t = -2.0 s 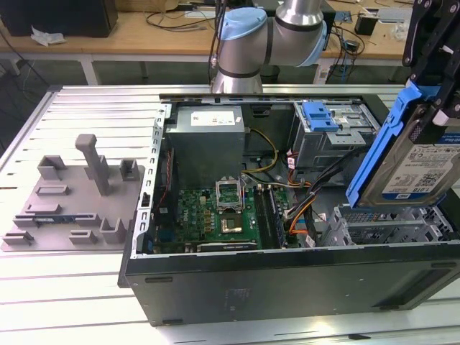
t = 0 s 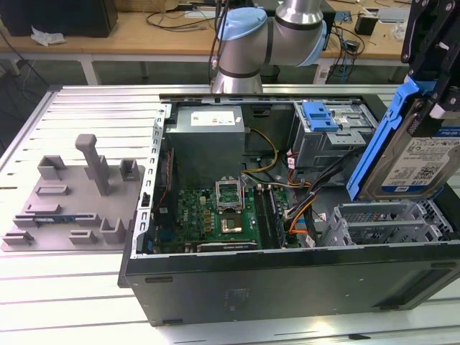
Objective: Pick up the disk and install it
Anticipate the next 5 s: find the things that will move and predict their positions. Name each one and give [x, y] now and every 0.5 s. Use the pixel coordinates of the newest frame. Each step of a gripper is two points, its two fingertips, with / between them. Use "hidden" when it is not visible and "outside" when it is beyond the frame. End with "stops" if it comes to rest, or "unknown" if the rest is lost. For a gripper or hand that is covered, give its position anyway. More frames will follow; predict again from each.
hard disk in blue caddy: [424, 147] [423, 148] [422, 148] [422, 148] [422, 149] [422, 149] [421, 150] [421, 151] [421, 152] [420, 154] [419, 156]
gripper: [404, 115]/[417, 132] [402, 115]/[415, 131] [401, 116]/[415, 132] [401, 117]/[414, 133] [401, 117]/[414, 134] [401, 118]/[415, 134] [401, 118]/[415, 135] [401, 119]/[414, 136] [400, 120]/[413, 137] [400, 122]/[412, 139] [398, 125]/[411, 141]

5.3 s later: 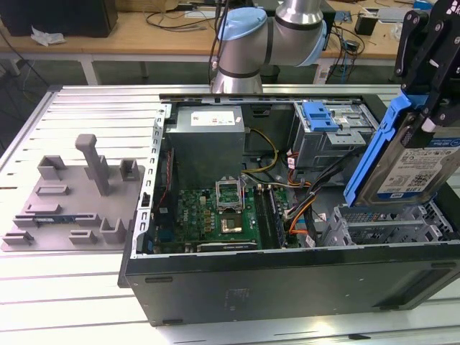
hard disk in blue caddy: [418, 157] [418, 159] [417, 161] [416, 162] [415, 164] [415, 165] [414, 166] [414, 167] [413, 168] stops
gripper: [398, 126]/[410, 143] [398, 127]/[410, 144] [397, 129]/[409, 146] [396, 131]/[408, 148] [395, 133]/[407, 150] [394, 134]/[406, 151] [394, 135]/[406, 152] [394, 136]/[405, 153] [393, 137]/[405, 154] stops

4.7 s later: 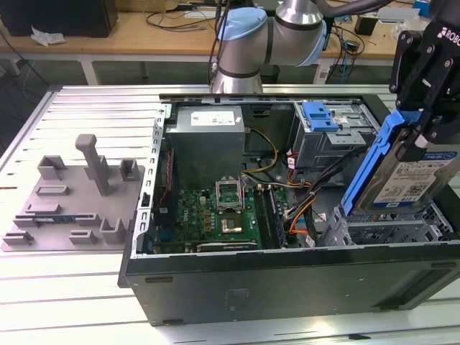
hard disk in blue caddy: [413, 170] [412, 172] [411, 174] [410, 175] [409, 178] [408, 180] [406, 183] [405, 185] [404, 188] [401, 191] [399, 195]
gripper: [393, 139]/[405, 156] [393, 141]/[404, 158] [392, 142]/[404, 159] [391, 145]/[403, 162] [390, 147]/[401, 164] [389, 150]/[400, 167] [388, 152]/[398, 169] [386, 155]/[397, 172] [384, 158]/[395, 175] [383, 161]/[393, 179] [381, 165]/[391, 182]

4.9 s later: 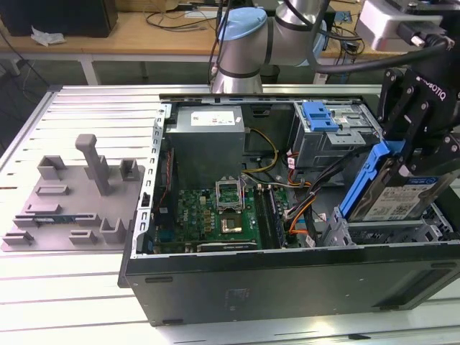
hard disk in blue caddy: [400, 194] [398, 197] [389, 210] [365, 244] stops
gripper: [382, 164]/[392, 181] [380, 168]/[390, 185] [380, 169]/[389, 187] [377, 163]/[394, 192] [377, 163]/[394, 192] [377, 163]/[394, 192] [377, 163]/[394, 192] [376, 161]/[393, 189] [375, 155]/[391, 182] [384, 156]/[401, 182] [394, 157]/[412, 183]

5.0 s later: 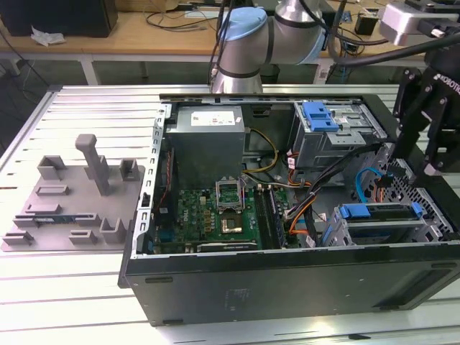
gripper: [394, 157]/[412, 183] [410, 159]/[429, 184] [415, 162]/[432, 186] [413, 158]/[427, 182] [408, 153]/[422, 175] [406, 152]/[421, 171] [405, 148]/[420, 166] [404, 144]/[418, 161] [401, 144]/[416, 159] [403, 146]/[417, 160] [401, 150]/[411, 159]

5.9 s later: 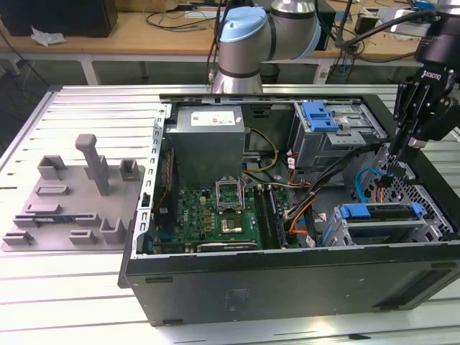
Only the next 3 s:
gripper: [398, 154]/[405, 160] [399, 157]/[406, 163] [398, 161]/[404, 167] [397, 164]/[404, 169] [396, 165]/[402, 170] stops

